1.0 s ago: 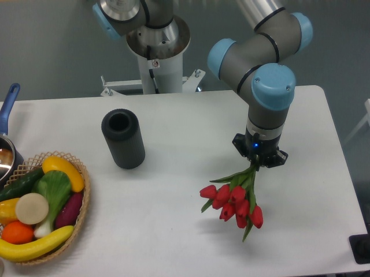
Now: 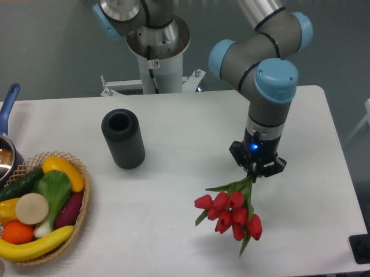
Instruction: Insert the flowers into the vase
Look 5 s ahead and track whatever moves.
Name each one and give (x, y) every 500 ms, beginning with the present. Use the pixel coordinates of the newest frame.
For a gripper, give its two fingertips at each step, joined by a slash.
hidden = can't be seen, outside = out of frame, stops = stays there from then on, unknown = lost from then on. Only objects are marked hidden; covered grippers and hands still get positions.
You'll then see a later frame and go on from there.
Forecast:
red tulip bouquet: (232, 207) (207, 214) (149, 164) (126, 111) (117, 82) (113, 67) (106, 64) (104, 69) (103, 77) (104, 90) (108, 108)
gripper: (251, 177)/(251, 177) (229, 190)/(229, 190) (169, 162)/(169, 162) (137, 127)/(137, 127) (125, 104)/(125, 104) (123, 92)/(122, 91) (113, 88)/(112, 86) (112, 91)/(111, 90) (112, 96)/(110, 95) (113, 105)/(111, 104) (121, 119)/(113, 112)

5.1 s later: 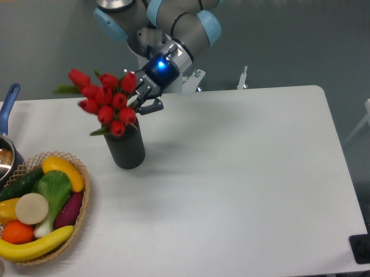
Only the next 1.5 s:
red tulip bouquet: (108, 110) (110, 122) stops
gripper: (121, 120)/(113, 111) (125, 123)/(111, 110) (128, 124)/(110, 106) (166, 122)/(138, 102)

